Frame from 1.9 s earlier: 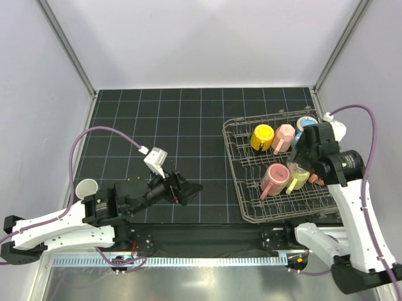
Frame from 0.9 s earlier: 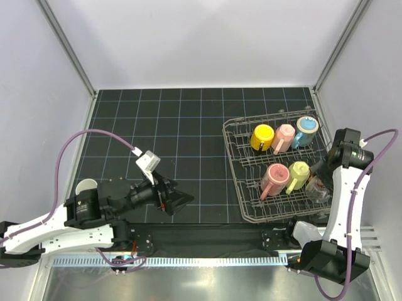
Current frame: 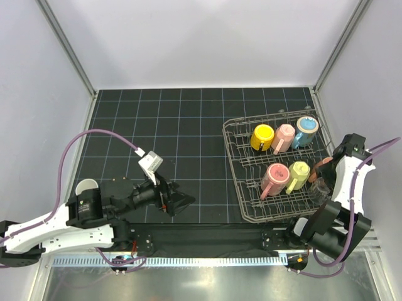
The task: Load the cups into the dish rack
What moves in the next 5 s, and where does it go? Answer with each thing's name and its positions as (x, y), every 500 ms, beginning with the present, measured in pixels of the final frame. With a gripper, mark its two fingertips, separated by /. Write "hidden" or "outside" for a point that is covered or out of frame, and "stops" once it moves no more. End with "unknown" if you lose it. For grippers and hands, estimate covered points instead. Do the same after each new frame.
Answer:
blue mug with yellow flower: (92, 192) (92, 192) (92, 192) (92, 192) (92, 192) (92, 192) (92, 192) (93, 192) (93, 192) (100, 183) (135, 142)
left gripper: (195, 199)/(192, 201) (197, 199)/(193, 202) (211, 198)/(208, 201) (177, 162)/(171, 169) (134, 152)/(123, 165) (103, 152)/(91, 167) (99, 155)/(86, 170) (100, 160)/(88, 178) (98, 172)/(91, 186) (101, 170)/(96, 177) (133, 137)/(129, 139)
right gripper: (318, 177)/(330, 191) (317, 178)/(330, 191) (312, 158)/(325, 176) (258, 160)/(268, 167) (225, 169)/(233, 175) (237, 173)/(246, 183) (240, 174)/(249, 184) (236, 174)/(245, 184) stops

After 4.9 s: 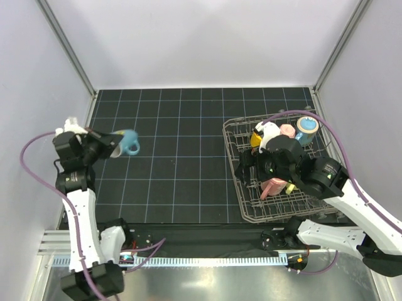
blue mug with yellow flower: (124, 143) (188, 139) (213, 155) (214, 151) (215, 148) (220, 146) (230, 145) (241, 142) (245, 142) (245, 144) (245, 149)
left gripper: (123, 136)/(119, 139) (182, 139)/(178, 140) (205, 158)/(201, 158) (207, 155)/(203, 156) (207, 152)/(203, 153) (212, 151)/(208, 152) (196, 155)/(197, 162) (193, 162)/(192, 166) (192, 166)/(191, 169) (193, 168)/(192, 172) (190, 169)/(189, 172)
right gripper: (235, 174)/(244, 184) (223, 177)/(237, 186) (214, 182)/(229, 189) (224, 175)/(235, 185) (215, 164)/(223, 170) (215, 163)/(220, 168) (225, 162)/(228, 166) (239, 154)/(243, 158) (244, 152)/(249, 156) (245, 154)/(250, 156) (243, 159)/(249, 160)

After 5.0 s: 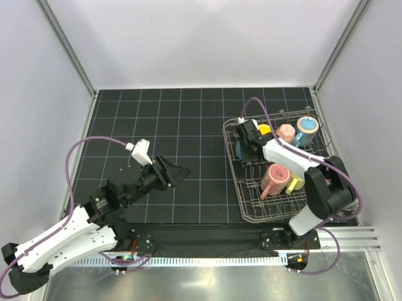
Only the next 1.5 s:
left gripper: (190, 169)/(189, 172) (190, 170)/(189, 173) (190, 173)/(189, 176) (194, 177)/(193, 180)
right gripper: (243, 159)/(249, 160) (239, 163)/(252, 162) (237, 161)/(252, 162) (243, 167)/(250, 179)

